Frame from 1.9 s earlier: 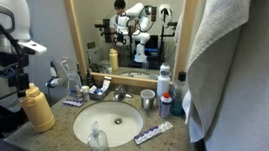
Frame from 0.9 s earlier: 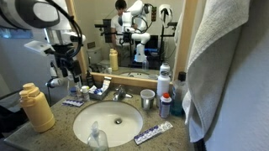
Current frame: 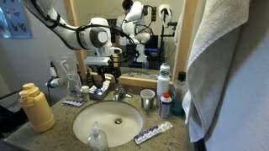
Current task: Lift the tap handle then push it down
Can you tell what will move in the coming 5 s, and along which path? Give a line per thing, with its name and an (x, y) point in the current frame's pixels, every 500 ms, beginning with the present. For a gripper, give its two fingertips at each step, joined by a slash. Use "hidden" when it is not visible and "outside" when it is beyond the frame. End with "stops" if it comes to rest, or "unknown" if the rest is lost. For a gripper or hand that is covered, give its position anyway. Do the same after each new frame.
gripper: (117, 83)/(105, 82) (125, 85)/(112, 84) (126, 89)/(114, 89) (122, 91)/(116, 91) (120, 91)/(116, 90) (119, 91)/(115, 90) stops

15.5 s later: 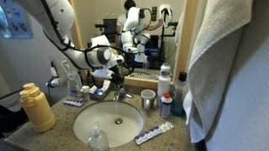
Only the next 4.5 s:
gripper: (122, 87)/(119, 87) (122, 87)/(119, 87) (122, 87)/(119, 87) (122, 88)/(119, 87) (122, 89)/(119, 88) (121, 89)/(118, 88) (119, 91)/(116, 90) (119, 91)/(115, 91) (109, 97)/(101, 96) (102, 87)/(89, 85)

